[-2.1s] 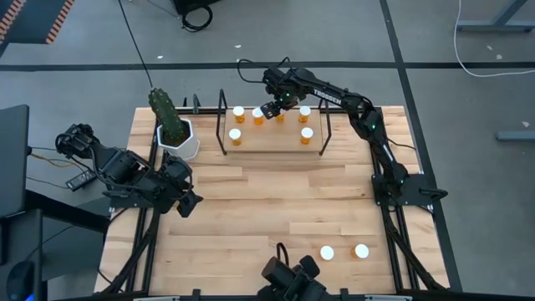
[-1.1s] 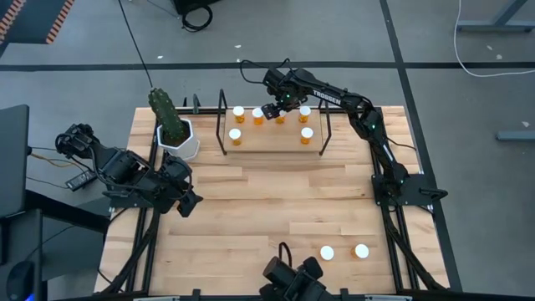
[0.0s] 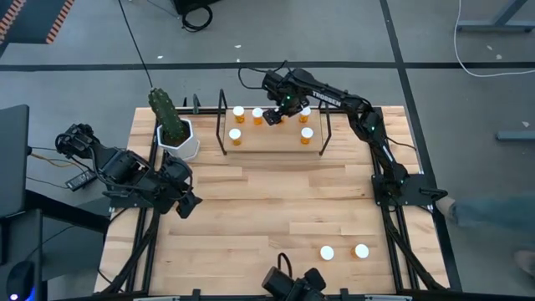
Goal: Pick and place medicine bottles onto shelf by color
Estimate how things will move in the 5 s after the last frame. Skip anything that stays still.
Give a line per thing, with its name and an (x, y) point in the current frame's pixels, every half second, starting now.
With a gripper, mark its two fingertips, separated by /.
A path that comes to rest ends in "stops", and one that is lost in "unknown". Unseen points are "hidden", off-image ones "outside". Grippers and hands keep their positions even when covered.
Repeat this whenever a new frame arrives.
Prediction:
robot's left gripper: (193, 189)/(202, 200) (193, 189)/(202, 201) (194, 189)/(202, 202) (197, 194)/(201, 209) (199, 199)/(201, 215) (200, 203)/(202, 219) stops
robot's right gripper: (276, 124)/(288, 117) (277, 145)/(288, 137) (273, 179)/(283, 168) (280, 222)/(295, 213) (311, 264)/(329, 259) (312, 261)/(330, 256) (318, 254)/(335, 251) (319, 253)/(336, 251) (319, 255)/(336, 252) stops

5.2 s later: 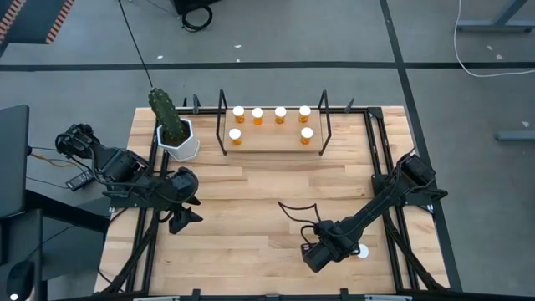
robot's left gripper: (200, 204)/(203, 220) (200, 204)/(203, 220) (200, 204)/(203, 220) (200, 205)/(203, 220) (202, 200)/(207, 213) stops
robot's right gripper: (319, 257)/(334, 255) (321, 257)/(334, 254) (304, 243)/(316, 240) (279, 186)/(289, 181) (272, 157)/(280, 150) (280, 141)/(288, 134) stops

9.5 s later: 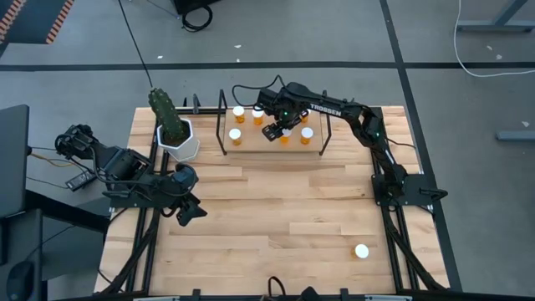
robot's left gripper: (200, 203)/(207, 214) (200, 203)/(207, 214) (200, 203)/(207, 214) (200, 203)/(207, 214) (200, 203)/(207, 214) (201, 203)/(207, 214) (201, 202)/(206, 215) (201, 204)/(203, 219) (205, 195)/(209, 210) stops
robot's right gripper: (279, 136)/(288, 129) (277, 134)/(287, 128) (277, 139)/(286, 132) (276, 139)/(288, 131) (272, 136)/(285, 127) (276, 143)/(289, 133) (273, 173)/(287, 161) (312, 225)/(328, 212) (351, 257)/(370, 252) stops

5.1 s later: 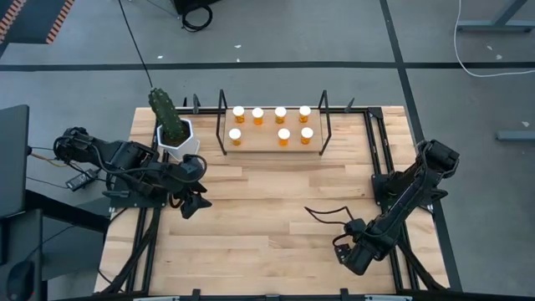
orange medicine bottle with white cap: hidden hidden hidden hidden hidden hidden (292, 195) (268, 182) stops
robot's right gripper: (350, 257)/(369, 252) (353, 255)/(368, 251) (353, 254)/(368, 251) (354, 256)/(366, 253) (339, 250)/(352, 246) (307, 216)/(317, 211) (281, 200)/(289, 194) (256, 186)/(265, 179) (263, 183)/(271, 176) stops

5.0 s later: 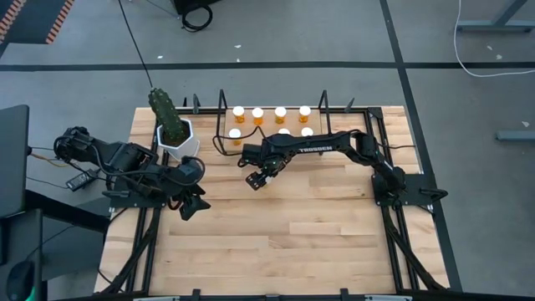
robot's left gripper: (205, 194)/(211, 207) (207, 190)/(211, 204) (234, 182)/(238, 199) (258, 175)/(261, 190) (264, 170)/(268, 188) (264, 169)/(268, 187) (263, 172)/(267, 189) (265, 173)/(269, 187) (265, 175)/(268, 185) (264, 159)/(267, 169) (256, 132)/(261, 140)
robot's right gripper: (260, 183)/(271, 174) (263, 177)/(275, 166) (278, 162)/(288, 147) (301, 153)/(312, 135) (304, 152)/(314, 134) (304, 151)/(314, 133) (304, 148)/(315, 130) (304, 147)/(315, 130) (304, 147)/(315, 130) (304, 144)/(316, 126) (304, 142)/(316, 125)

